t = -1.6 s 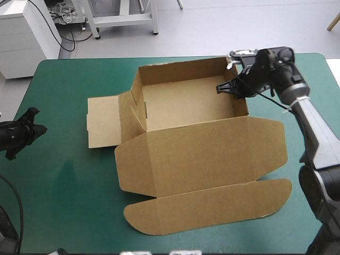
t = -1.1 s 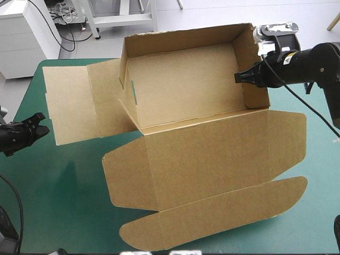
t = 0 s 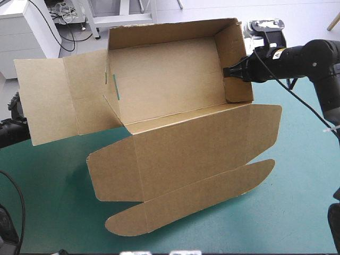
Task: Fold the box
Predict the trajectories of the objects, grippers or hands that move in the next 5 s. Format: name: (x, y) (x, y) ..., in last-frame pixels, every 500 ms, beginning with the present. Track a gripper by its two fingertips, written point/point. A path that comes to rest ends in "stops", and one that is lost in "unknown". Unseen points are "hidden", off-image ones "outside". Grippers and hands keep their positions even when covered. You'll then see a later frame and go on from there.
brown cardboard box: (162, 122) (174, 124) (186, 126) (194, 124) (197, 122) (196, 127) (180, 123) (174, 122) (169, 120) (174, 123) (179, 126)
left gripper: (47, 121)/(46, 123) (83, 110)/(83, 112) (118, 100)/(118, 102) (135, 86)/(135, 89) (142, 85)/(142, 88) (147, 94)/(146, 97) (145, 88)/(145, 91) (135, 89)/(133, 91) (123, 91)/(119, 92) (127, 87)/(123, 89) (133, 83)/(131, 84)
right gripper: (236, 75)/(240, 74) (236, 76)/(240, 75) (236, 76)/(241, 76) (238, 75)/(243, 75) (240, 75)/(244, 74) (231, 78)/(235, 77) (219, 79)/(223, 78) (215, 79)/(219, 79) (213, 79)/(217, 79) (215, 80)/(219, 79) (217, 81)/(222, 80)

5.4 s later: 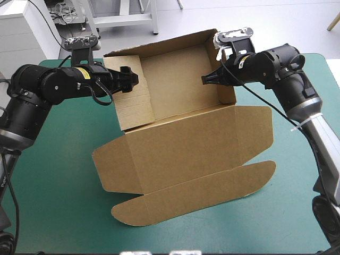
brown cardboard box: (183, 129) (187, 123) (184, 124) (179, 122) (179, 122) (189, 132) (192, 156) (194, 165) (190, 163) stops
left gripper: (138, 79)/(137, 81) (131, 80)/(130, 82) (126, 82)/(125, 84) (141, 83)/(140, 85) (142, 80)/(138, 83) (132, 90)/(128, 91) (142, 108)/(139, 109) (149, 116)/(145, 117) (160, 118)/(137, 117) (142, 85)/(118, 84) (105, 96)/(81, 94)
right gripper: (219, 81)/(224, 81) (223, 78)/(227, 77) (220, 78)/(225, 78) (219, 78)/(223, 78) (219, 78)/(223, 77) (226, 84)/(230, 83) (228, 105)/(232, 104) (229, 115)/(233, 114) (212, 119)/(239, 115) (219, 95)/(250, 91) (232, 101)/(264, 97)

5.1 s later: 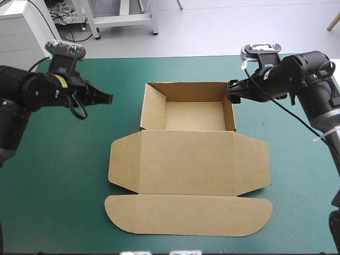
brown cardboard box: (189, 162) (189, 162) (189, 162) (189, 162) (202, 147) (222, 125) (282, 126) (302, 134) (305, 135) stops
left gripper: (96, 99)/(72, 97) (87, 131)/(63, 129) (79, 163)/(54, 160) (74, 183)/(49, 180) (74, 183)/(49, 181) (74, 184)/(49, 181) (75, 181)/(50, 179) (76, 180)/(51, 178) (78, 180)/(53, 178) (79, 181)/(55, 178) (79, 185)/(61, 183)
right gripper: (235, 103)/(267, 99) (227, 108)/(257, 105) (219, 114)/(248, 111) (218, 119)/(240, 116) (236, 103)/(248, 102) (257, 80)/(263, 80) (322, 83)/(323, 83) (339, 98)/(339, 99) outside (339, 57)/(339, 64) (318, 86)/(319, 89)

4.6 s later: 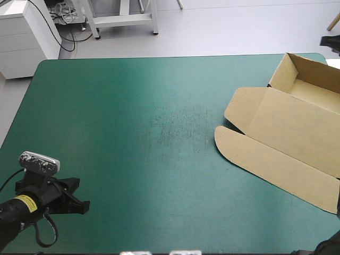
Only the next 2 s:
left gripper: (79, 181)/(55, 178) (78, 186)/(63, 184) (78, 192)/(71, 189) (76, 197)/(73, 195) (75, 200)/(72, 198)
right gripper: (339, 57)/(339, 64) (311, 93)/(313, 96) (283, 130)/(286, 129) (278, 161)/(282, 159) (290, 177)/(295, 175)

